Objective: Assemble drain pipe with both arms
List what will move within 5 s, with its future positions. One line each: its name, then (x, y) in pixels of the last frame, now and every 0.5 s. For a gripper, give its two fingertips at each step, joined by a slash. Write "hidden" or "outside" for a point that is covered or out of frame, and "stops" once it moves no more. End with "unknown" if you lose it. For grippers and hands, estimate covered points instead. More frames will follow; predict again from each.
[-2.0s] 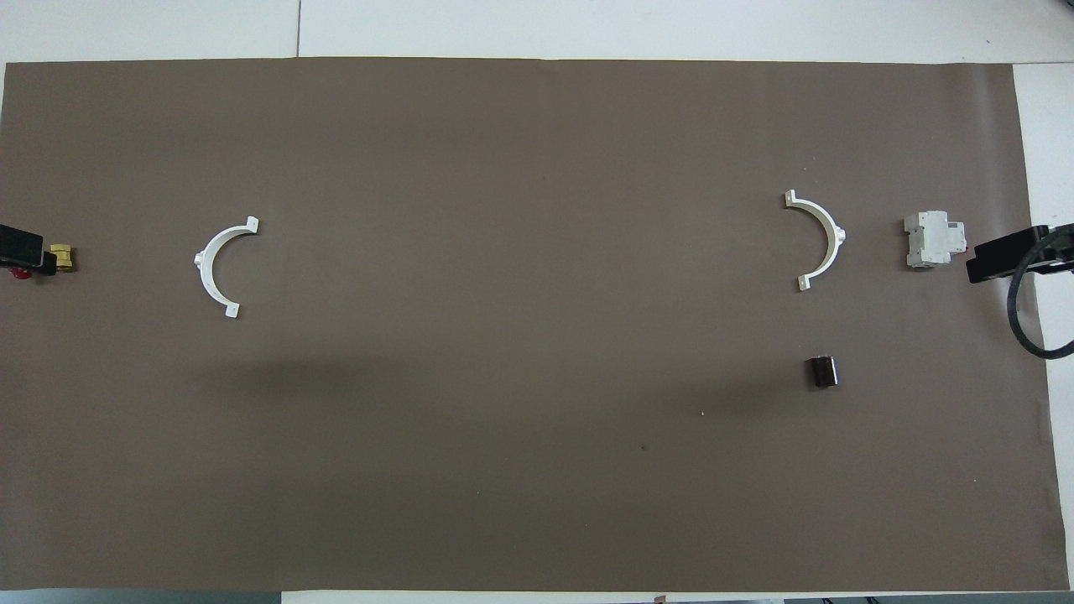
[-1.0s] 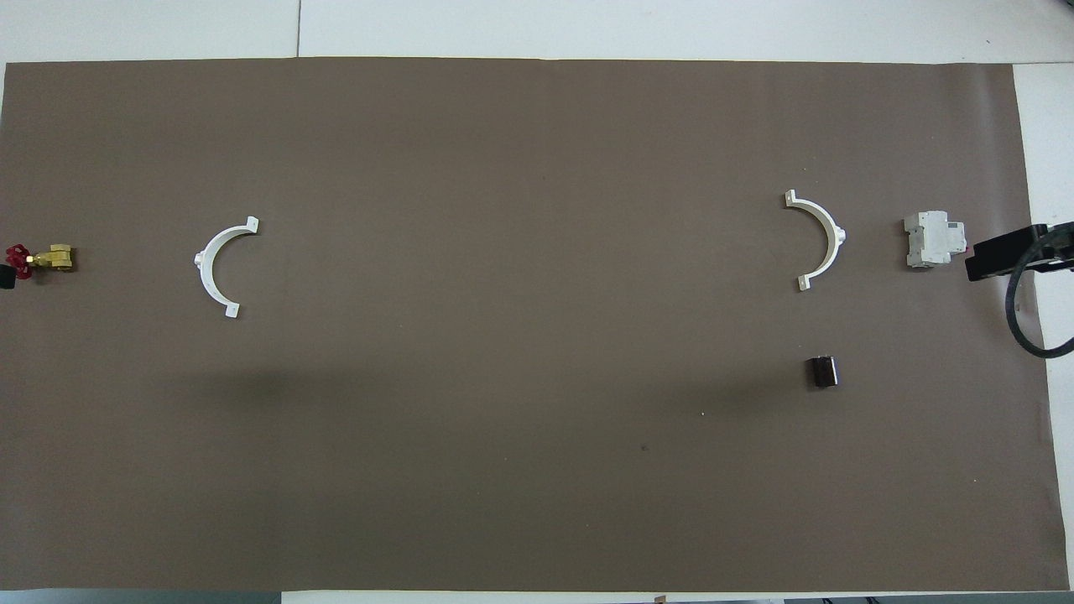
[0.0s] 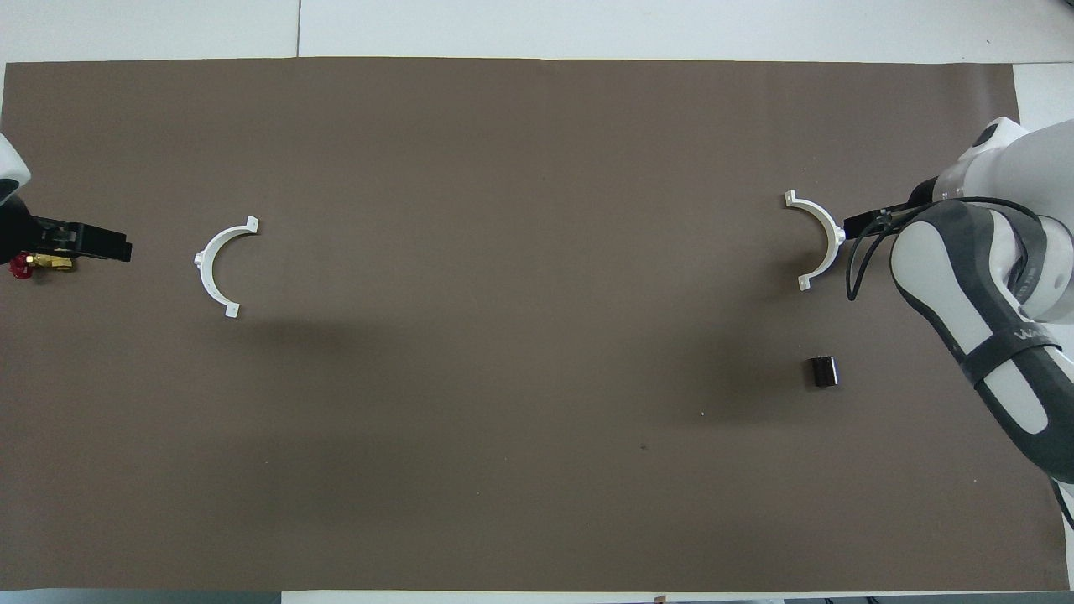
white half-ring pipe clamp: (227, 267) (227, 267) (227, 267) (240, 266) (283, 264) (325, 261) (371, 259) (430, 260) (452, 247) (466, 231) (480, 236)
white half-ring pipe clamp: (816, 240) (816, 240) (814, 240) (785, 239) (691, 253) (598, 267) (523, 276) (538, 261) stops
robot's left gripper: (129, 249)/(52, 242) (201, 245)/(137, 239) (232, 261)/(179, 254) (216, 260)/(203, 258) (207, 262)/(194, 260) (248, 253)/(234, 253) (359, 259)/(345, 260) (417, 262)/(404, 263) (437, 244)/(424, 244) (448, 225)/(435, 225) (474, 234)/(461, 234)
robot's right gripper: (909, 219)/(850, 230) (873, 224)/(834, 234) (854, 227)/(830, 234) (818, 215)/(807, 218) (652, 218)/(639, 220) (574, 256)/(561, 257) (550, 275)/(537, 276) (668, 210)/(612, 212) (865, 187)/(786, 179) (988, 210)/(897, 205) (1070, 258)/(970, 254)

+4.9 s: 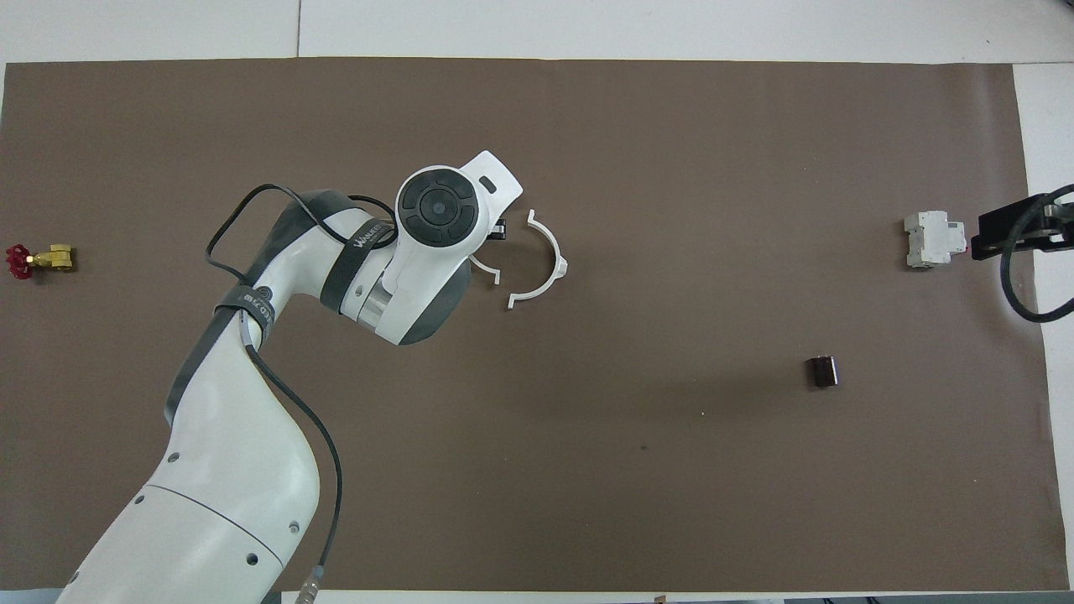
white half-ring pipe clamp: (477, 233) (490, 244) (496, 249) (499, 252) stops
robot's left gripper: (468, 231)/(456, 231) (478, 241)/(466, 239) (476, 245)/(463, 243) (478, 246)/(465, 244) (481, 247)/(468, 245) (485, 249)/(469, 246) (506, 251)/(450, 240) (429, 239)/(367, 237) (282, 245)/(214, 253) (148, 243)/(71, 256) (78, 246)/outside
robot's right gripper: outside/(979, 250) (1055, 272)/(958, 273) (1057, 275)/(961, 277) (1067, 274)/(971, 273) (1069, 274)/(973, 273) (1069, 274)/(973, 273) (1069, 274)/(973, 273) (1069, 274)/(973, 273) (1070, 274)/(974, 273) (1069, 268)/(973, 273) (1072, 265)/(977, 270)

